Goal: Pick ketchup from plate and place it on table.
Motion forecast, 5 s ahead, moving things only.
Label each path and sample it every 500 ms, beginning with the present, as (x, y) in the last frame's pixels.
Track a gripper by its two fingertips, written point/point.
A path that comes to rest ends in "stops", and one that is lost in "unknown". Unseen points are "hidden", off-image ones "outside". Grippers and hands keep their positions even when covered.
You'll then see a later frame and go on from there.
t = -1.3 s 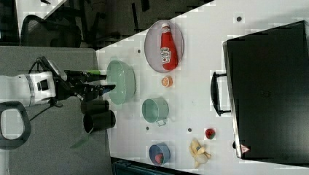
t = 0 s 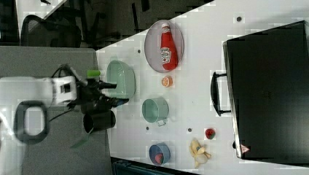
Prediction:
red ketchup bottle: (168, 49) (168, 49) (168, 49) (168, 49) (168, 49) (168, 49) (161, 51) (149, 53) (137, 60) (129, 74) (164, 96)
robot gripper: (129, 101)/(117, 86) (142, 89)/(132, 78) (154, 77)/(146, 70) (167, 65)/(161, 62) (172, 59)/(166, 57) (176, 53)/(171, 52) (171, 53)/(166, 51) (158, 56)/(153, 55) (147, 63)/(141, 62) (140, 79)/(133, 77) (173, 101)/(168, 99)

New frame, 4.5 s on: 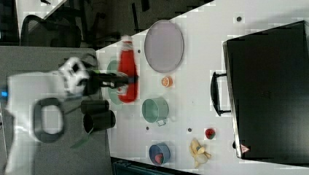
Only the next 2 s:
red ketchup bottle: (127, 73) (162, 95) (184, 107) (186, 101) (188, 96)
robot gripper: (139, 78)/(132, 76) (172, 100)/(166, 98) (184, 108)/(177, 105) (165, 94)/(153, 89) (145, 81)/(129, 74)

